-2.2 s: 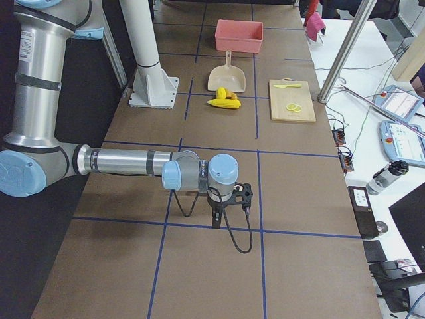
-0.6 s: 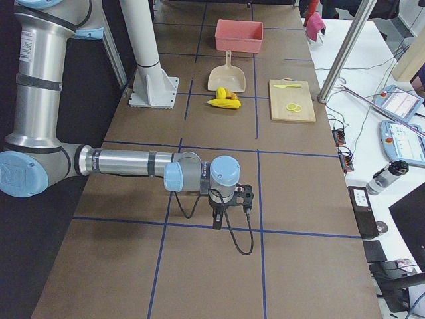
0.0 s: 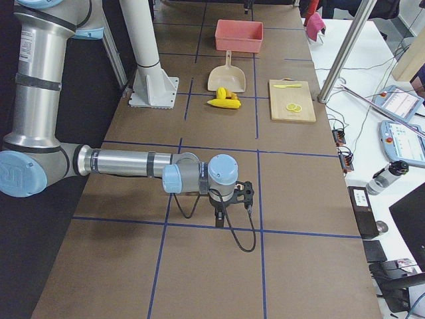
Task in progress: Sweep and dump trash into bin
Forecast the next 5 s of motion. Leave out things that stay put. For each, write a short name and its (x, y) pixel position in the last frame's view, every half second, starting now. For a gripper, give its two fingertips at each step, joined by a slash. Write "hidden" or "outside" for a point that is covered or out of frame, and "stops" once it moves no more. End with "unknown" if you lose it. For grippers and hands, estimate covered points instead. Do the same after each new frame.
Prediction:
robot's left gripper: (252, 12)/(248, 17) (249, 33)/(240, 36) (244, 50)/(230, 50) (238, 58)/(225, 56) (235, 66)/(223, 64) (231, 68)/(226, 67) (232, 66)/(227, 66) stops
robot's right gripper: (220, 199)/(219, 221) (220, 185)/(222, 207) (220, 177)/(221, 198) (219, 174)/(221, 195) (220, 174)/(221, 194) (220, 174)/(221, 194) (217, 172)/(218, 192) (203, 175)/(202, 194) (195, 178)/(195, 196) (191, 181)/(190, 197) (190, 185)/(190, 196)

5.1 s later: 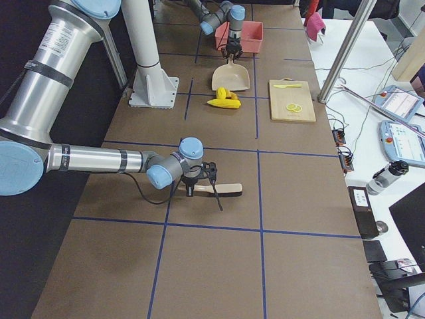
beige hand brush with black bristles: (214, 189) (219, 172) (220, 150) (220, 127) (220, 112) (219, 109) (218, 107) (220, 103) (222, 98) (225, 100) (229, 107)
beige dustpan: (230, 76) (230, 76) (230, 76) (229, 76) (228, 78) (227, 81) (225, 84) (228, 90) (230, 93) (236, 87) (244, 75)
yellow toy corn cob: (224, 103) (224, 103) (224, 103) (224, 103) (225, 103) (226, 103) (226, 104) (232, 99) (236, 95) (241, 87) (249, 75)
small yellow toy vegetable: (221, 93) (221, 93) (221, 93) (221, 93) (221, 94) (220, 95) (220, 96) (221, 93) (223, 90) (228, 83) (235, 73)
robot's left gripper: (234, 66)/(230, 66) (234, 66)/(229, 66) (234, 66)/(229, 66) (232, 66)/(227, 65) (230, 67)/(226, 66) (229, 69)/(224, 68) (224, 75)/(219, 74) (224, 83)/(219, 82) (227, 87)/(222, 87) (228, 87)/(224, 87) (236, 77)/(231, 77)
robot's right gripper: (190, 186)/(190, 195) (195, 175)/(195, 180) (196, 147)/(196, 151) (196, 121)/(195, 126) (194, 106)/(194, 110) (192, 105)/(192, 108) (193, 103)/(193, 107) (196, 100)/(195, 103) (197, 96)/(196, 99) (200, 92)/(200, 96) (203, 96)/(202, 100)

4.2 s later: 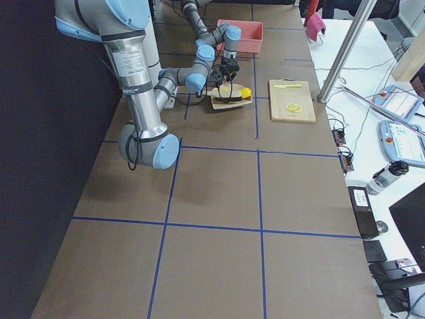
beige hand brush with black bristles: (223, 95) (227, 103) (231, 111) (230, 130) (228, 152) (227, 165) stops
beige dustpan: (231, 94) (240, 82) (248, 70) (252, 49) (255, 27) (255, 14) (254, 11) (252, 9) (251, 8) (248, 19) (244, 31)
yellow toy corn cob: (237, 94) (245, 82) (252, 69) (255, 50) (256, 28) (256, 15) (255, 13) hidden hidden hidden hidden
small yellow toy vegetable: (224, 89) (231, 79) (239, 69) (243, 50) (247, 28) (249, 13) (246, 13) (239, 22) (232, 31) stops
robot's left gripper: (227, 88)/(222, 88) (231, 84)/(226, 84) (241, 68)/(236, 68) (251, 44)/(247, 45) (256, 21)/(252, 22) (257, 6)/(253, 7) outside/(256, 0) outside outside outside (252, 13)/(247, 14)
robot's right gripper: (198, 93)/(198, 97) (202, 92)/(201, 96) (205, 105)/(204, 109) (204, 133)/(204, 137) (200, 158)/(200, 162) (200, 166)/(199, 171) stops

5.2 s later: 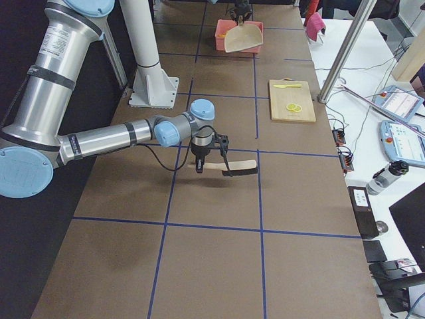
beige hand brush with black bristles: (227, 167) (229, 166) (230, 165) (231, 164) (231, 164) (231, 165) (231, 167) (225, 182) (220, 192) (213, 192) (210, 189)
beige dustpan: (243, 37) (231, 55) (222, 68) (222, 73) (222, 76) stops
robot's left gripper: (245, 27)/(240, 28) (228, 47)/(223, 47) (228, 58)/(223, 58) (228, 62)/(223, 62) (226, 66)/(221, 66) (226, 68)/(221, 68) (237, 60)/(224, 60) (247, 41)/(234, 44) (252, 25)/(242, 30) stops
robot's right gripper: (200, 167)/(200, 172) (201, 166)/(201, 171) (203, 164)/(202, 169) (205, 163)/(204, 168) (205, 164)/(204, 168) (204, 164)/(204, 169) (204, 165)/(204, 170) (201, 181)/(201, 186) (192, 189)/(191, 194) (188, 187)/(187, 192) (184, 187)/(184, 192)

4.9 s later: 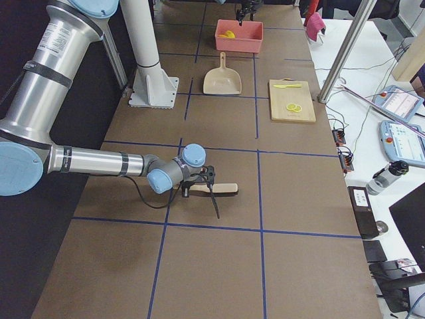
robot's left gripper: (253, 22)/(243, 27) (253, 22)/(243, 27) (253, 22)/(243, 27) (255, 13)/(246, 19) outside/(248, 2) outside outside stops
robot's right gripper: (184, 186)/(184, 192) (182, 187)/(182, 193) (184, 179)/(184, 197) (196, 179)/(195, 199) (200, 189)/(199, 211) (209, 201)/(210, 225) (213, 203)/(215, 227) (218, 205)/(220, 229) (224, 204)/(226, 228) (231, 204)/(234, 228) (237, 204)/(240, 228)

